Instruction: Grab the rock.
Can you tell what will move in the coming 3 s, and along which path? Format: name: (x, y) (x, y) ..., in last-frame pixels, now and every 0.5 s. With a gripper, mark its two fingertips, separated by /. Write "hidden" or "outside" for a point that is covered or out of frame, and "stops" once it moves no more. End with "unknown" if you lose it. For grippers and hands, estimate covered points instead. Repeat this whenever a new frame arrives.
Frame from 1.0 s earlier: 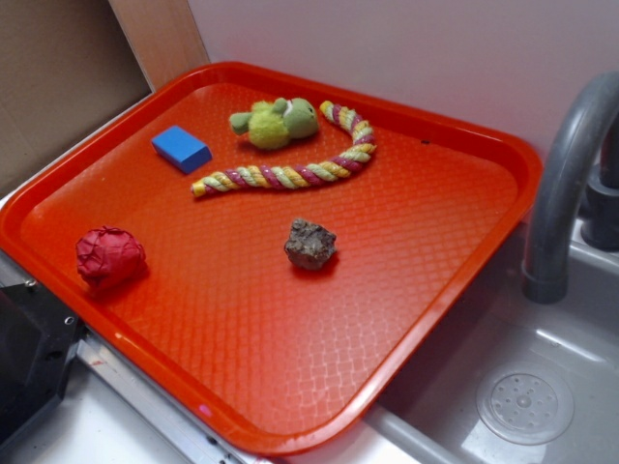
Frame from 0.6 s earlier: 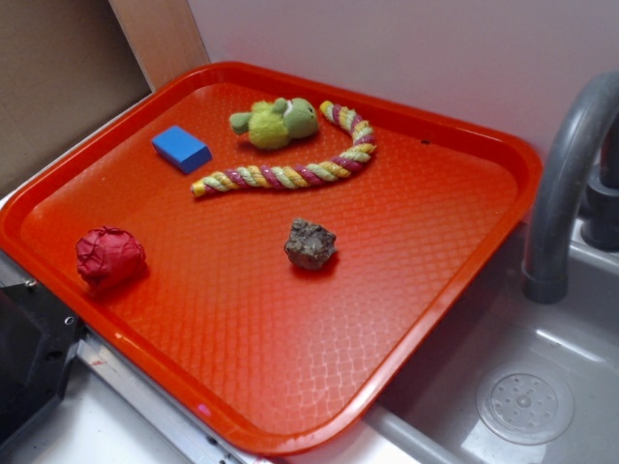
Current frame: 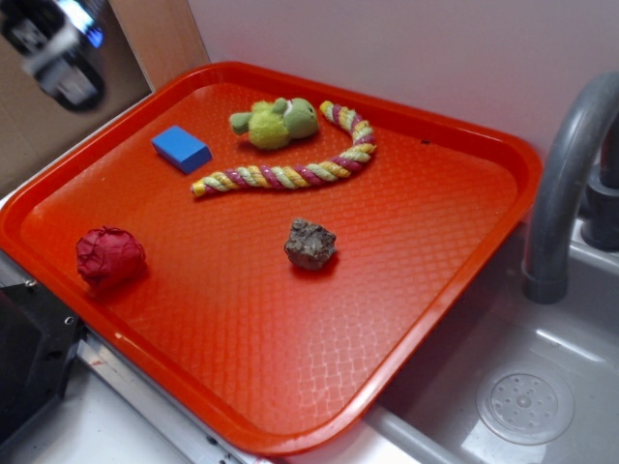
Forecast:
gray-brown rock: (310, 245) (310, 245) (310, 245) (310, 245) (310, 245) hidden (189, 96)
robot's right gripper: (104, 29)/(113, 69) (245, 119)/(222, 175) (297, 183)/(278, 245) (321, 220)/(308, 283) (331, 225)/(323, 272) (265, 168)/(269, 207) (122, 34)/(153, 51)

